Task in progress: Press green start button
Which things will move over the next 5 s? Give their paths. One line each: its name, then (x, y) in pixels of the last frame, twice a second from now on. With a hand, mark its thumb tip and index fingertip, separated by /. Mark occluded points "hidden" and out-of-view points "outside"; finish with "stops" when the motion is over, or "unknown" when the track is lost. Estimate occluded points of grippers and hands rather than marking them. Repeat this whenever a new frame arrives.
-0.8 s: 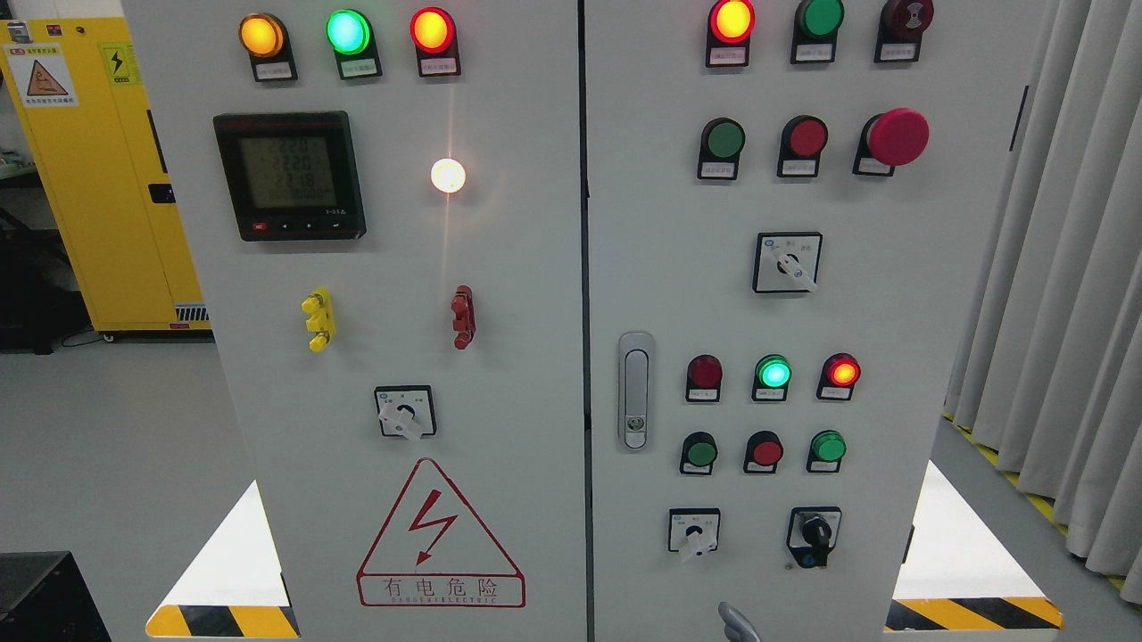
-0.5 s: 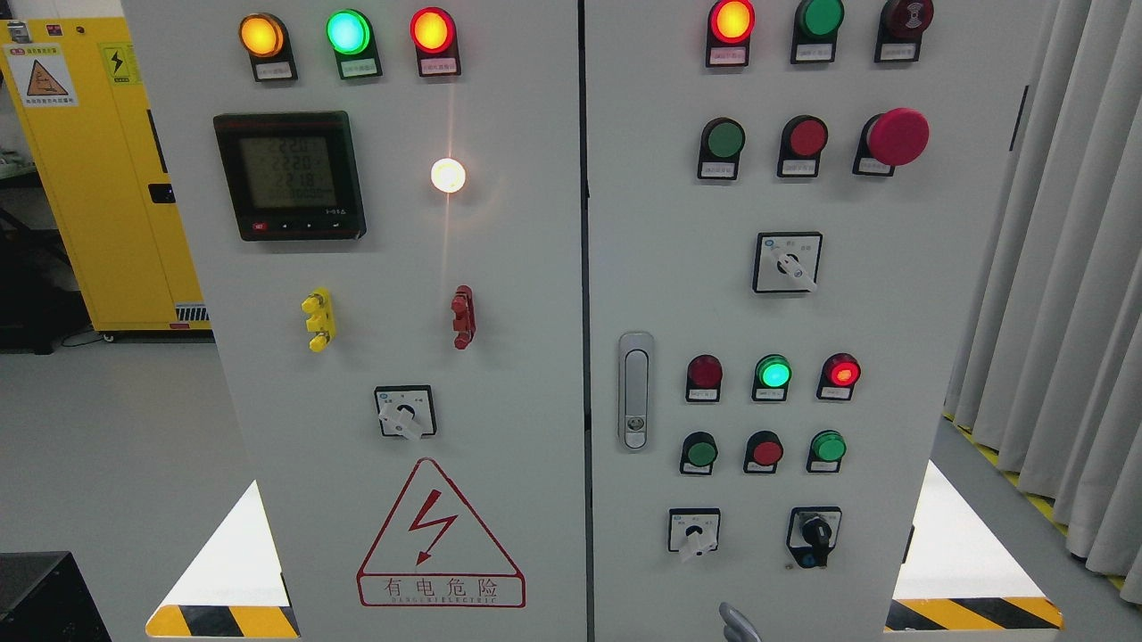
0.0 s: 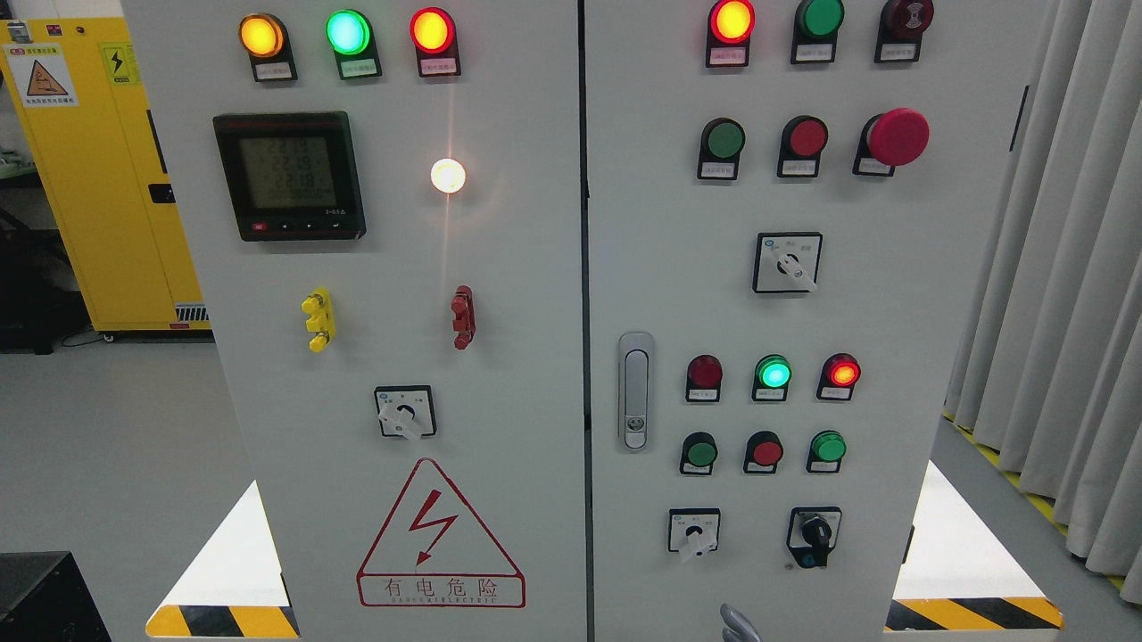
right robot hand: (717, 640)/(724, 608) (714, 640)/(727, 602) (713, 630)/(724, 558) (713, 606)/(718, 505) (715, 552)/(711, 464) (705, 544)/(698, 461) (703, 543)/(696, 463) (704, 538)/(696, 460) stops

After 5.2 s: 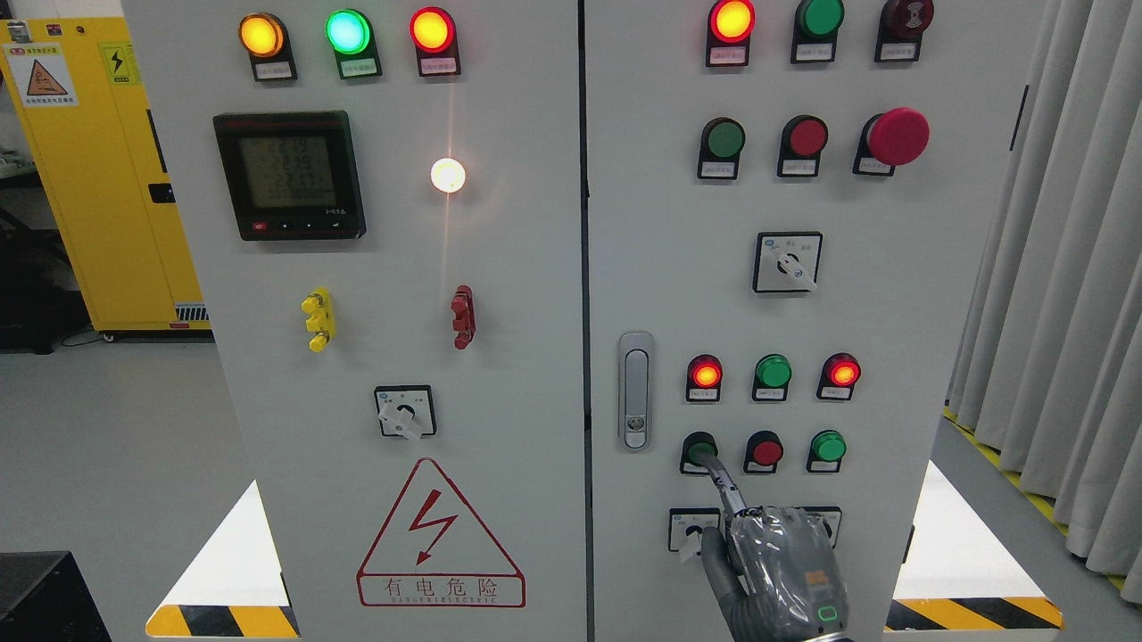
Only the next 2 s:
right robot hand: (708, 530)/(698, 455) (714, 539)/(699, 462) (724, 569)/(721, 487) (735, 603)/(753, 514) (721, 631)/(753, 528)

